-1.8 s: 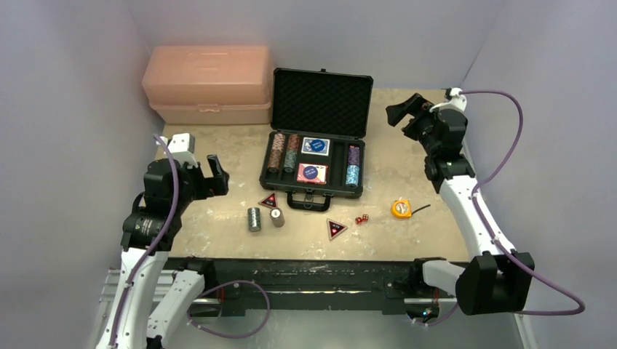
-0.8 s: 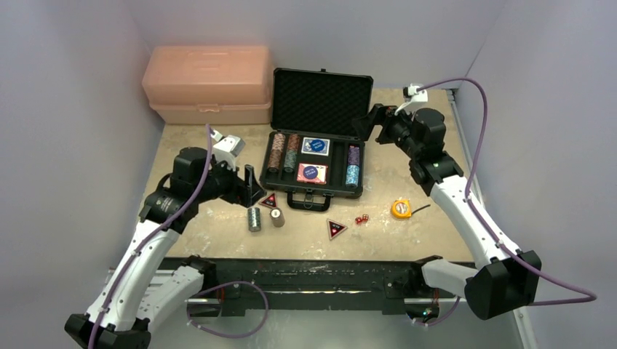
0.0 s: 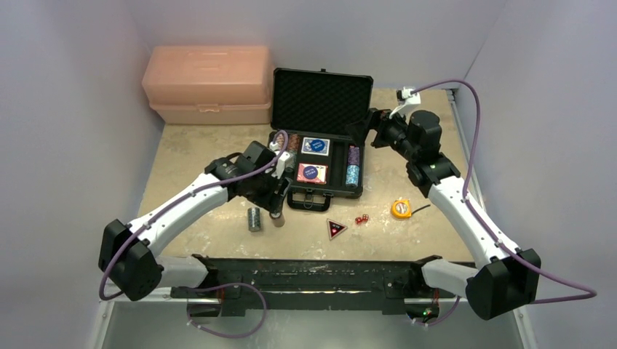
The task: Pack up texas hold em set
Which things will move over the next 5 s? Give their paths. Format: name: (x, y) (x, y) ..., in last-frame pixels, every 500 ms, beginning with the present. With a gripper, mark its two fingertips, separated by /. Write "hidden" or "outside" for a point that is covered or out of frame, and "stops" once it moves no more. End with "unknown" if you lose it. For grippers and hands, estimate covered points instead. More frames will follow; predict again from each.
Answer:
brown poker chip stack: (277, 217) (277, 217) (277, 217) (277, 217) (277, 217) (278, 217) (275, 212) (269, 204) (267, 204) (272, 205) (277, 206)
robot's left gripper: (265, 201)/(281, 210) (267, 203)/(283, 212) (270, 207)/(285, 215) (270, 211)/(283, 218) (272, 213)/(283, 219) (274, 214)/(282, 218) (274, 210)/(283, 214) (260, 201)/(269, 204) (258, 202)/(267, 205) (263, 204)/(272, 207) (268, 205)/(276, 209)
robot's right gripper: (348, 126)/(371, 123) (346, 125)/(369, 122) (345, 126)/(368, 123) (344, 126)/(367, 123) (344, 127)/(366, 123) (344, 127)/(366, 124) (332, 135)/(351, 129) (307, 162)/(324, 145) (295, 200)/(303, 171) (287, 218)/(288, 189) (278, 217)/(281, 193)

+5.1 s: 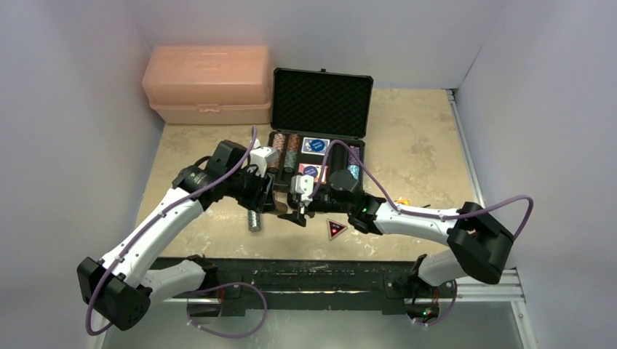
brown poker chip stack: (278, 206) (279, 205) (279, 205) (280, 205) (280, 204) (280, 198) (288, 163) hidden hidden hidden hidden
robot's left gripper: (269, 206)/(276, 209) (269, 206)/(276, 209) (269, 206)/(276, 210) (269, 206)/(276, 210) (268, 204)/(277, 209) (247, 189)/(270, 199) (237, 184)/(262, 193) stops
robot's right gripper: (278, 216)/(280, 192) (275, 216)/(277, 192) (274, 219)/(276, 195) (273, 218)/(275, 198) (273, 215)/(274, 202) (277, 213)/(279, 202) (288, 171)/(297, 164) (315, 161)/(326, 159) (328, 154)/(339, 155) (331, 151)/(342, 152) (333, 152)/(344, 153)

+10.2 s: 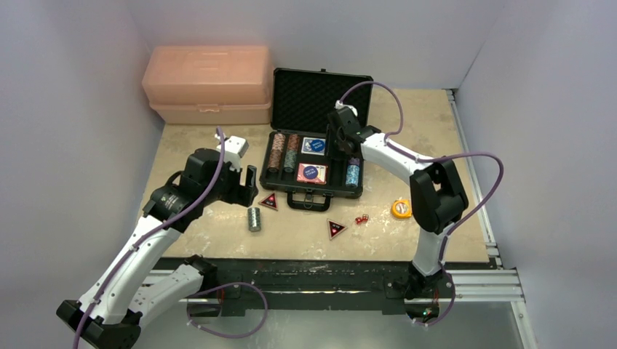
robot's left gripper: (235, 184)/(257, 191) (234, 183)/(256, 190) (227, 183)/(255, 191) (222, 193)/(252, 196) (227, 210)/(256, 210) (239, 218)/(266, 218) (245, 218)/(269, 218) (245, 221)/(267, 221) (245, 222)/(266, 221) stops
robot's right gripper: (327, 154)/(336, 155) (320, 141)/(345, 143) (325, 135)/(351, 138) (326, 130)/(352, 133) (323, 134)/(349, 135) (323, 134)/(348, 135) (322, 136)/(347, 136) stops

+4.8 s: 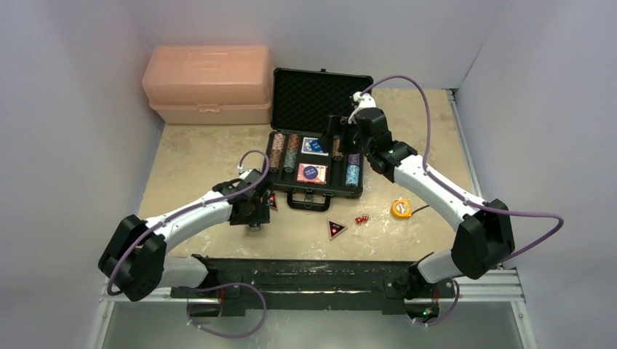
green poker chip stack: (255, 219) (254, 219) hidden hidden hidden (277, 202) (284, 200) (286, 190) (288, 180) (290, 173) (290, 172)
robot's left gripper: (245, 223)/(264, 222) (249, 225)/(259, 225) (250, 225)/(260, 225) (254, 216)/(264, 216) (257, 203)/(267, 206) (276, 208)/(282, 213) (282, 208)/(287, 216) (286, 199)/(290, 207) (288, 184)/(293, 193) (289, 179)/(294, 187) (290, 179)/(295, 187)
robot's right gripper: (320, 140)/(345, 139) (320, 140)/(345, 139) (320, 139)/(345, 139) (317, 136)/(341, 134) (314, 136)/(334, 129) (310, 151)/(322, 134) (308, 167)/(313, 143) (299, 180)/(302, 155) (291, 181)/(295, 160) (287, 182)/(291, 165) (285, 178)/(287, 168)

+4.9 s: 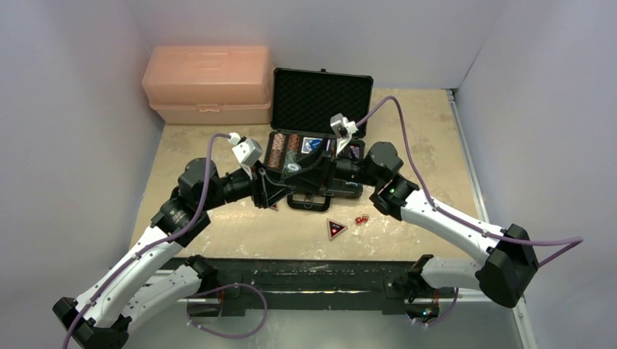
green poker chip stack: (290, 173) (291, 172) (292, 175) (292, 178) (300, 184) (321, 185) (338, 181) stops
robot's left gripper: (290, 179)/(295, 187) (291, 178)/(296, 186) (291, 179)/(296, 187) (278, 171)/(294, 192) (244, 169)/(269, 186) (217, 178)/(247, 189) (211, 178)/(242, 188) stops
robot's right gripper: (285, 179)/(288, 168) (282, 176)/(285, 168) (282, 177)/(285, 169) (282, 182)/(286, 175) (290, 177)/(297, 171) (312, 174)/(322, 171) (330, 171)/(340, 170) (325, 164)/(336, 164) (329, 167)/(339, 167) (330, 170)/(340, 170) (329, 172)/(340, 172)

